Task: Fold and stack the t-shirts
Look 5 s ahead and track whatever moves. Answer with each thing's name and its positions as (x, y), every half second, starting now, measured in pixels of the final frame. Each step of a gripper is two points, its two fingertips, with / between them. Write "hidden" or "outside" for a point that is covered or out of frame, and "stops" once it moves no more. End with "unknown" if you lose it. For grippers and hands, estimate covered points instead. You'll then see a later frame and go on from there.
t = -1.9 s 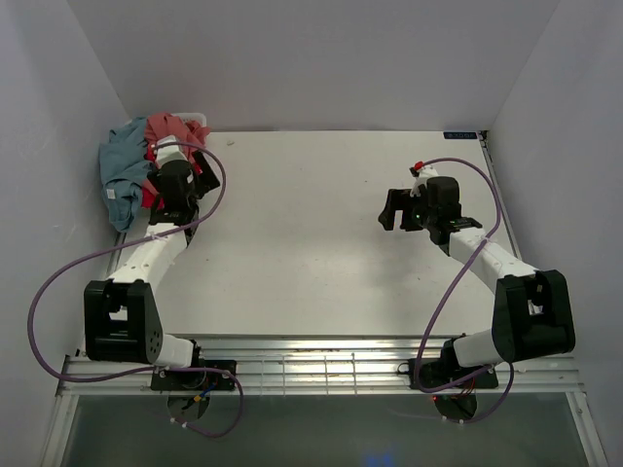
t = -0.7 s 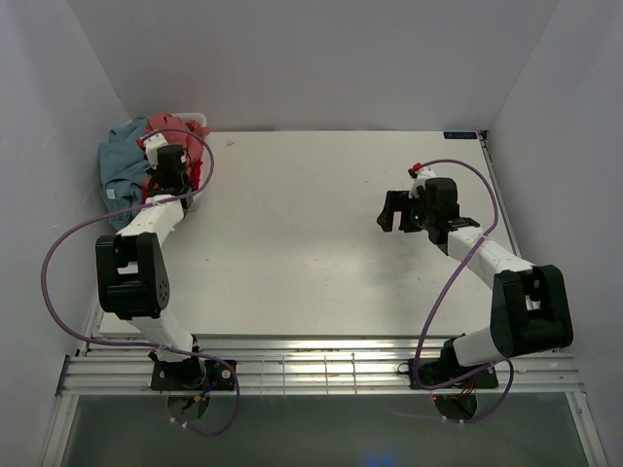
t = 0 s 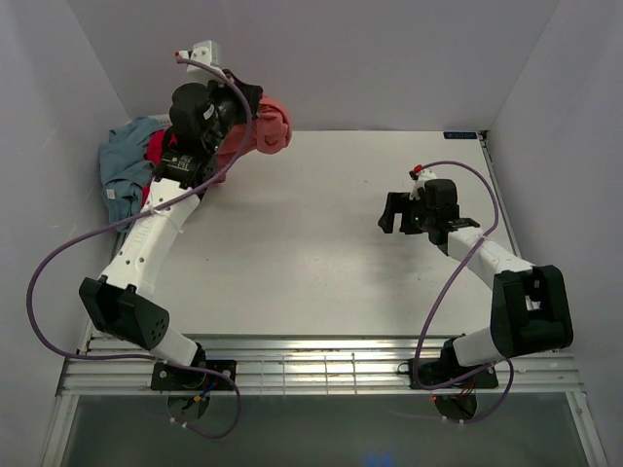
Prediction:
salmon pink t-shirt: (243, 138) (313, 183) (323, 200) (312, 213) (300, 225) (297, 229) (296, 228) (294, 228) (294, 228) (307, 225) (323, 227)
robot's left gripper: (262, 89)/(262, 89) (316, 123)/(316, 123) (337, 162)/(337, 162) (268, 192)/(268, 192) (245, 227)/(248, 226) (243, 228)/(243, 228) (215, 220)/(238, 210) (178, 214)/(202, 196) (178, 223)/(201, 204) (185, 223)/(207, 207) (193, 224)/(214, 208)
robot's right gripper: (380, 222)/(407, 221) (387, 222)/(416, 221) (396, 222)/(426, 223) (376, 230)/(404, 227) (341, 244)/(366, 238) (308, 263)/(327, 255) (269, 265)/(283, 253) (235, 259)/(250, 244) (242, 261)/(244, 259) (299, 221)/(299, 221) (414, 238)/(421, 237)

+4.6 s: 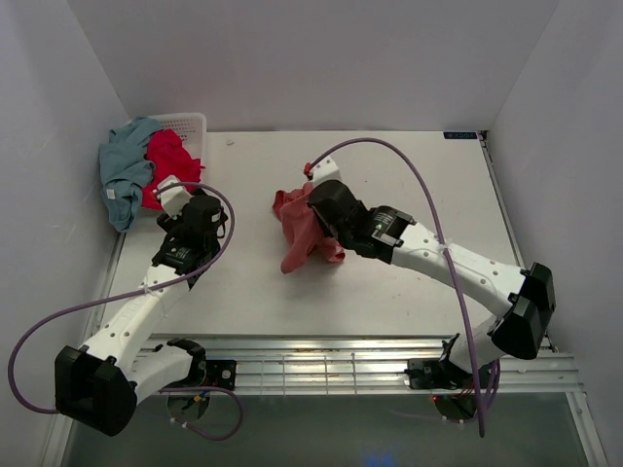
salmon pink t-shirt: (311, 224) (327, 228) (343, 232) (350, 234) (350, 234) (351, 234) (354, 233) (366, 216) (395, 218) (405, 221) (405, 222)
robot's left gripper: (188, 223)/(209, 207) (194, 224)/(216, 209) (214, 226)/(237, 214) (214, 225)/(237, 213) (214, 225)/(237, 213) (213, 225)/(236, 213) (211, 224)/(234, 212) (221, 224)/(240, 215) (228, 224)/(246, 217) (282, 230)/(305, 231) (309, 218)/(328, 219)
robot's right gripper: (328, 212)/(328, 212) (410, 240)/(441, 236) (381, 228)/(412, 222) (379, 236)/(389, 233) (380, 242)/(397, 238) (382, 244)/(393, 242) (389, 249)/(389, 249) (430, 147)/(430, 147) (525, 169)/(525, 169) (507, 182)/(507, 182) (502, 184)/(502, 184)

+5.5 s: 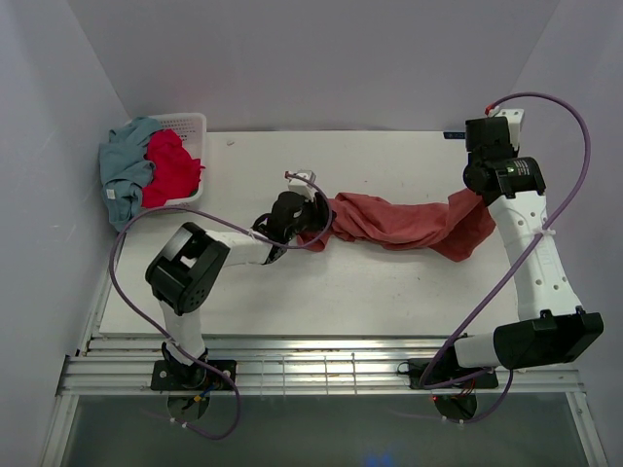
salmon pink t-shirt: (405, 222) (405, 222) (405, 223) (405, 223) (390, 216) (332, 192) (329, 213) (377, 259) (360, 273) (353, 273) (352, 274)
robot's left gripper: (322, 213)/(336, 215) (327, 217)/(335, 218) (324, 225)/(334, 226) (329, 220)/(337, 221) (319, 206)/(319, 206) (256, 138)/(256, 138) (190, 188)/(190, 188) (207, 209)/(207, 209) (254, 249)/(255, 249) (244, 221)/(254, 217) (246, 246)/(256, 243)
robot's right gripper: (501, 184)/(501, 184) (501, 186)/(501, 186) (498, 187)/(498, 187) (498, 187)/(498, 187) (497, 187)/(497, 187) (493, 169)/(493, 169) (552, 125)/(552, 125) (593, 103)/(593, 103) (451, 130)/(451, 130) (433, 161)/(433, 161) (428, 171)/(428, 171)

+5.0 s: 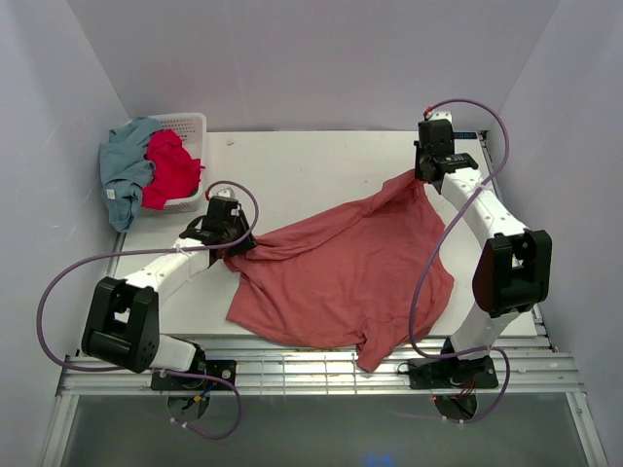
salmon pink t-shirt: (352, 274) (352, 274) (351, 274) (331, 273) (373, 248) (364, 333) (367, 360) (363, 295) (349, 287) (341, 255) (340, 251)
robot's left gripper: (246, 246)/(256, 243) (245, 253)/(256, 249) (250, 247)/(251, 247) (219, 215)/(219, 215) (212, 176)/(212, 176) (112, 316)/(112, 316) (190, 257)/(190, 257) (245, 215)/(245, 215) (246, 223)/(246, 223) (240, 178)/(240, 178) (233, 198)/(248, 190)
robot's right gripper: (428, 171)/(428, 171) (428, 178)/(428, 178) (430, 181)/(430, 181) (432, 188)/(432, 188) (515, 110)/(515, 110) outside outside (413, 133)/(413, 133) (404, 151)/(404, 151) (422, 125)/(422, 125) (422, 175)/(444, 172)

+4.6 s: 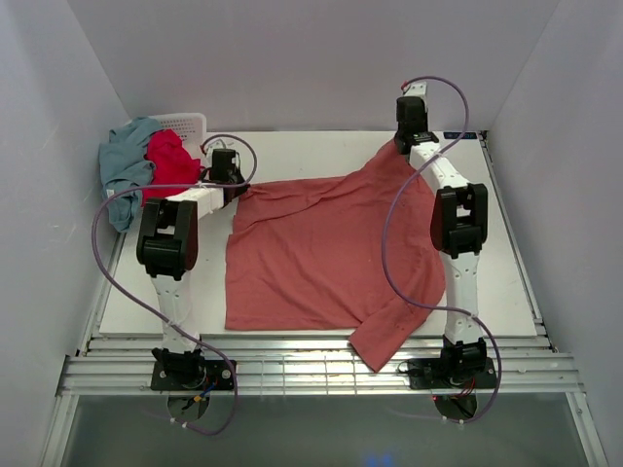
robot's left gripper: (242, 187)/(242, 187) (231, 197)/(247, 188) (286, 185)/(286, 185) (274, 208)/(274, 208) (249, 200)/(249, 200) (245, 188)/(245, 188) (235, 178)/(251, 170) (221, 175)/(241, 167) (220, 182)/(239, 173) (211, 178)/(231, 167) (216, 181)/(235, 174)
robot's right gripper: (420, 133)/(420, 133) (425, 178)/(448, 175) (411, 149)/(411, 149) (393, 172)/(393, 172) (393, 167)/(393, 167) (381, 163)/(381, 163) (388, 129)/(406, 129) (398, 180)/(415, 180) (400, 151)/(424, 154) (394, 168)/(415, 176) (403, 169)/(425, 172)

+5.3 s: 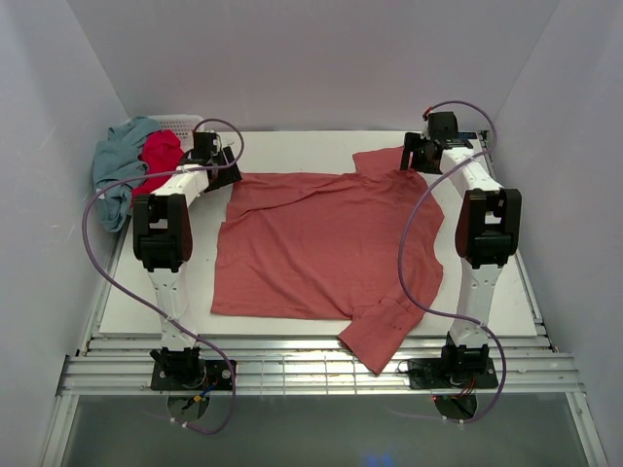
salmon pink t-shirt: (332, 246) (332, 246) (332, 246) (332, 246) (332, 246) (332, 246) (332, 246) (332, 246) (331, 243) (329, 246) (328, 259)
robot's left gripper: (218, 187)/(238, 180) (213, 186)/(233, 179) (216, 178)/(236, 171) (227, 180)/(245, 173) (233, 177)/(238, 174) (239, 171)/(239, 171) (238, 171)/(238, 171) (234, 159)/(234, 159) (228, 154)/(228, 154) (220, 155)/(220, 155) (219, 183)/(219, 183)
robot's right gripper: (403, 168)/(425, 170) (406, 151)/(427, 155) (408, 158)/(428, 164) (400, 159)/(415, 164) (396, 163)/(396, 164) (397, 164)/(397, 164) (403, 138)/(403, 138) (402, 149)/(402, 149) (409, 151)/(409, 151) (410, 147)/(410, 147) (408, 183)/(409, 183)

